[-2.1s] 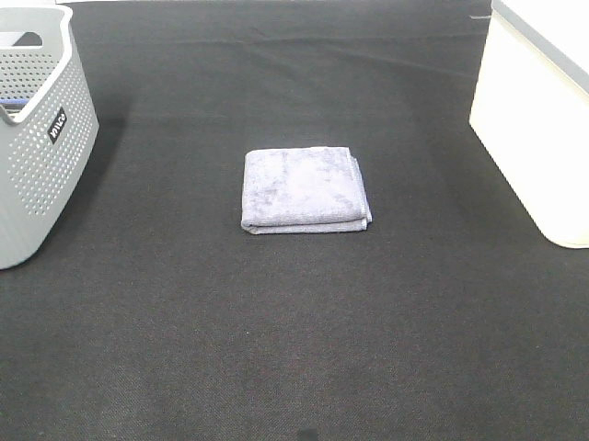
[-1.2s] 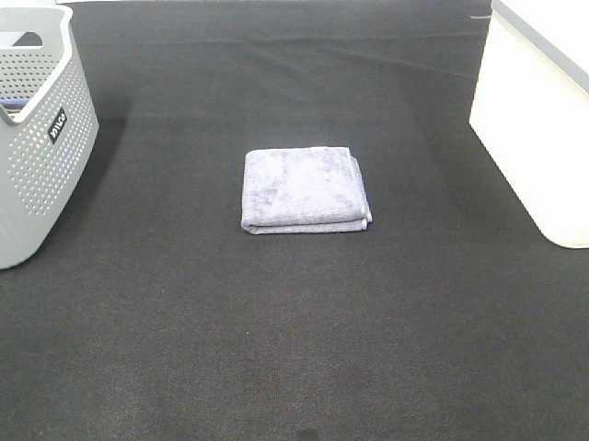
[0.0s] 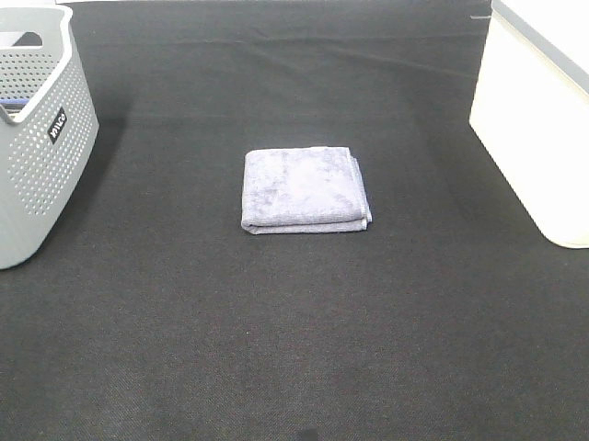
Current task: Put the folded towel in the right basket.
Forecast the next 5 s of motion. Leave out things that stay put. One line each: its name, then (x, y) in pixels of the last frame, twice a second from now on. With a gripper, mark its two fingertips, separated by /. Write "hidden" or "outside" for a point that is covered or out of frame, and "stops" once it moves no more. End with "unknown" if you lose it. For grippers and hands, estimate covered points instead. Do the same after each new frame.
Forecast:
black robot gripper: outside outside outside outside outside outside outside outside (469, 24)/(530, 27) (398, 89)/(451, 95) (335, 154)/(382, 163)

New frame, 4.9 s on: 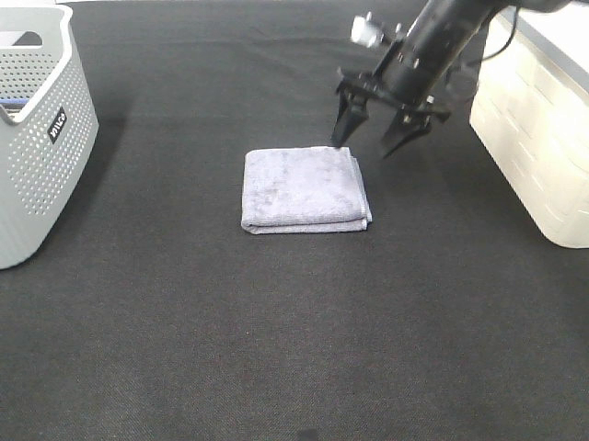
folded lavender towel: (305, 189) (305, 189) (304, 189) (323, 165) (393, 97) (492, 41) (554, 29) (570, 38) hidden hidden hidden
black robot gripper: (336, 146)/(383, 155) (335, 189)/(374, 195) (337, 189)/(360, 191) (345, 155)/(354, 153) (366, 81)/(375, 78) outside outside outside outside outside outside

